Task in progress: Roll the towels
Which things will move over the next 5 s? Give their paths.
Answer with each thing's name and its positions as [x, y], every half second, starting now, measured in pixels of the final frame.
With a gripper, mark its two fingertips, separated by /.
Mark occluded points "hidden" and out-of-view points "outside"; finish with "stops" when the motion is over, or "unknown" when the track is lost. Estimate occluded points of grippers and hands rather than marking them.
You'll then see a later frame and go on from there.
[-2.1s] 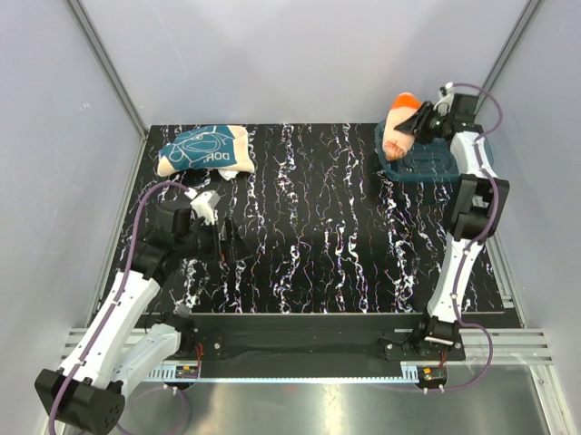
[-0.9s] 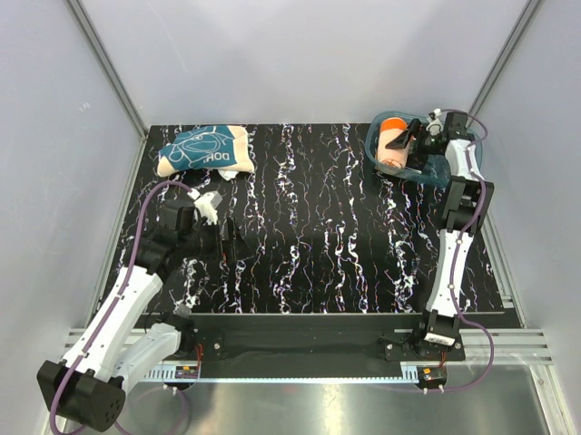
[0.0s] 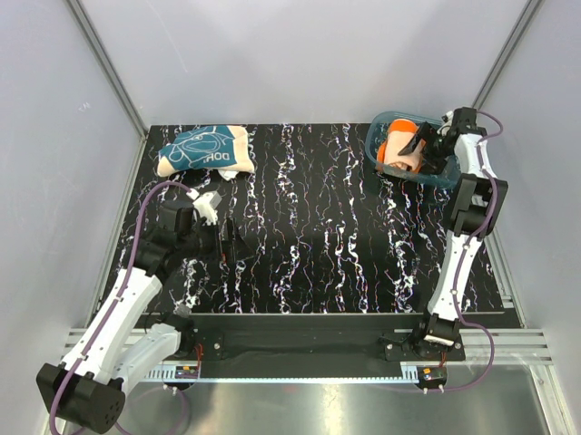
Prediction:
rolled orange and peach towel: [401, 145] [401, 145] [392, 143] [400, 147] [406, 152] [409, 154] [409, 156] [438, 159] [461, 160] stops
translucent blue plastic bin: [423, 150] [423, 150] [423, 150] [423, 150] [424, 153] [424, 154] [424, 154] [433, 154] [439, 154] [441, 157] [442, 159]
robot's right gripper: [400, 155]/[418, 170] [403, 153]/[415, 163] [377, 152]/[391, 165] [398, 163]/[422, 174] [409, 169]/[435, 180] [399, 131]/[421, 144] [375, 153]/[390, 163] [402, 152]/[417, 167] [441, 154]/[454, 173] [434, 146]/[449, 167] [410, 124]/[430, 142]

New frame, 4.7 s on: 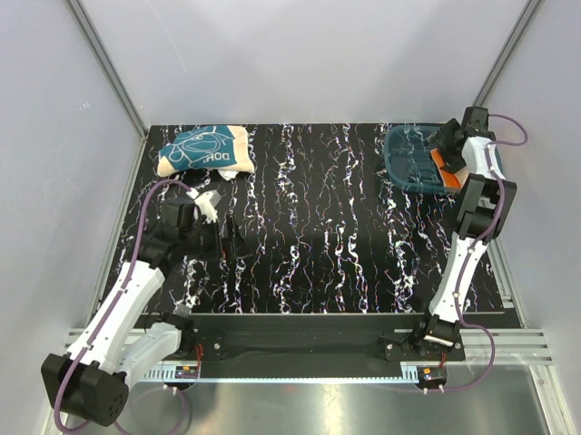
teal and cream Doraemon towel: [208, 150] [208, 150] [208, 150] [208, 150] [227, 152] [284, 175] [333, 277] [333, 278] [332, 278] [332, 278] [318, 274]
robot's left gripper: [225, 252]/[251, 251] [216, 234]/[244, 226] [222, 181]/[246, 170] [238, 166]/[254, 158] [251, 165]/[251, 165] [240, 141]/[242, 141] [234, 235]/[236, 235] [219, 268]/[243, 261] [205, 300]/[228, 281] [221, 287]/[223, 285] [218, 244]/[218, 244]
robot's right gripper: [425, 146]/[441, 166] [377, 127]/[402, 142] [356, 203]/[381, 214] [357, 223]/[383, 234] [358, 223]/[383, 234] [364, 215]/[390, 227] [343, 241]/[369, 251] [354, 243]/[381, 254] stops

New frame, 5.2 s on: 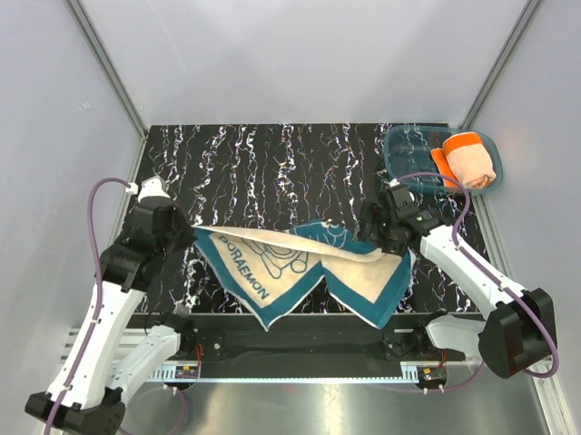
teal and cream Doraemon towel: [305, 269] [292, 270] [284, 270] [285, 270] [285, 269] [285, 270] [285, 270] [288, 265] [301, 231] [293, 260] [289, 251]
robot's left gripper: [191, 229]/[191, 229] [176, 237]/[176, 237] [178, 236]/[178, 236] [175, 227]/[175, 227] [174, 232]/[174, 232] [179, 233]/[179, 233] [179, 232]/[179, 232] [178, 231]/[178, 231] [148, 201]/[148, 201] [150, 186]/[150, 186] [178, 197]/[178, 197]
robot's right gripper: [354, 239]/[382, 249] [361, 236]/[385, 249] [375, 244]/[375, 244] [411, 239]/[414, 241] [406, 226]/[427, 246] [389, 235]/[399, 243] [395, 233]/[397, 235] [403, 217]/[403, 217] [457, 191]/[457, 191] [438, 185]/[438, 185] [393, 192]/[393, 192]

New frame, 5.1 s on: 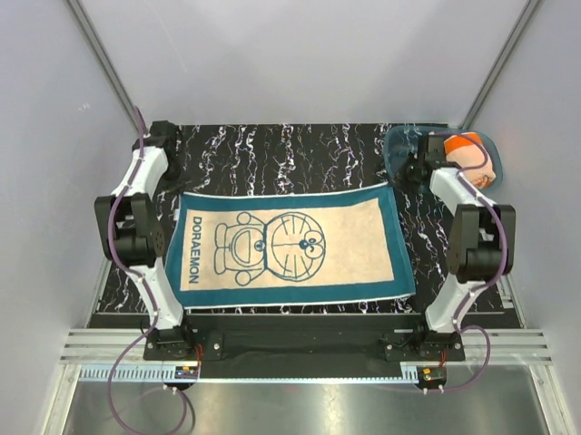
teal and cream Doraemon towel: [288, 247] [284, 223] [279, 217] [279, 217] [279, 217] [279, 217] [277, 218] stops
robot's left gripper: [180, 194]/[180, 194] [174, 168]/[174, 168] [149, 179]/[177, 168] [145, 245]/[164, 222] [149, 275]/[163, 253] [153, 282]/[168, 265] [155, 273]/[160, 267] [164, 259]/[165, 259] [172, 242]/[172, 241] [176, 238]/[176, 238] [175, 236]/[175, 236]
robot's right gripper: [390, 185]/[390, 185] [382, 158]/[391, 164] [384, 148]/[403, 160] [378, 172]/[400, 185] [372, 188]/[394, 202] [376, 191]/[397, 206] [377, 193]/[397, 208] [385, 203]/[402, 218] [387, 238]/[401, 253] [389, 253]/[396, 261] [390, 259]/[390, 259]

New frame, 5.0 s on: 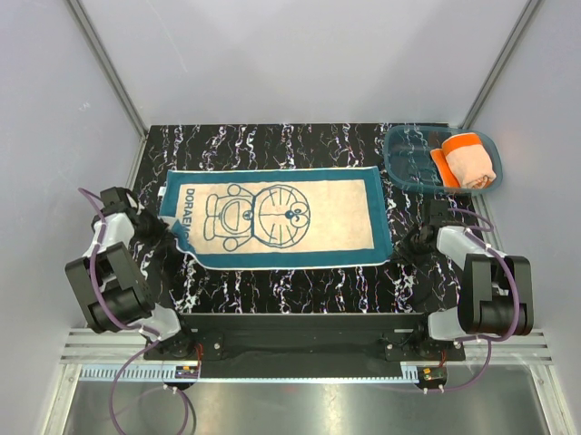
teal and cream Doraemon towel: [274, 219] [276, 217] [275, 199] [276, 195] [276, 193] [276, 189] stops
robot's left gripper: [176, 236]/[176, 236] [169, 235]/[169, 235] [156, 210]/[156, 210] [168, 193]/[168, 192] [168, 184]/[168, 184] [172, 175]/[174, 172] [155, 183]/[174, 162] [169, 236]/[190, 216] stops
robot's right gripper: [390, 259]/[390, 259] [395, 242]/[395, 242] [396, 194]/[396, 194] [386, 164]/[386, 164] [382, 162]/[382, 162] [378, 150]/[386, 157] [377, 147]/[394, 162] [374, 198]/[385, 206] [379, 196]/[389, 203] [381, 200]/[389, 205] [384, 201]/[384, 201]

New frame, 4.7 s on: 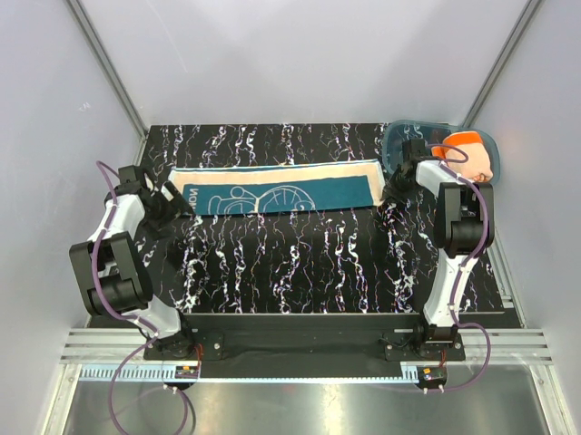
teal and cream Doraemon towel: [275, 188] [271, 188] [263, 188] [253, 187] [241, 188] [232, 190] [227, 189] stops
robot's left gripper: [172, 233]/[193, 213] [172, 233]/[193, 213] [174, 230]/[195, 211] [175, 225]/[195, 205] [173, 221]/[191, 198] [160, 210]/[177, 188] [180, 199]/[197, 180] [184, 200]/[202, 180] [184, 200]/[202, 181] [181, 200]/[199, 180] [177, 204]/[197, 184]
robot's right gripper: [384, 201]/[385, 201] [381, 202]/[381, 202] [358, 168]/[358, 168] [315, 150]/[315, 150] [261, 160]/[261, 160] [225, 157]/[225, 157] [201, 171]/[201, 171] [190, 173]/[190, 173] [190, 181]/[191, 181] [180, 184]/[198, 188] [221, 171]/[240, 176]

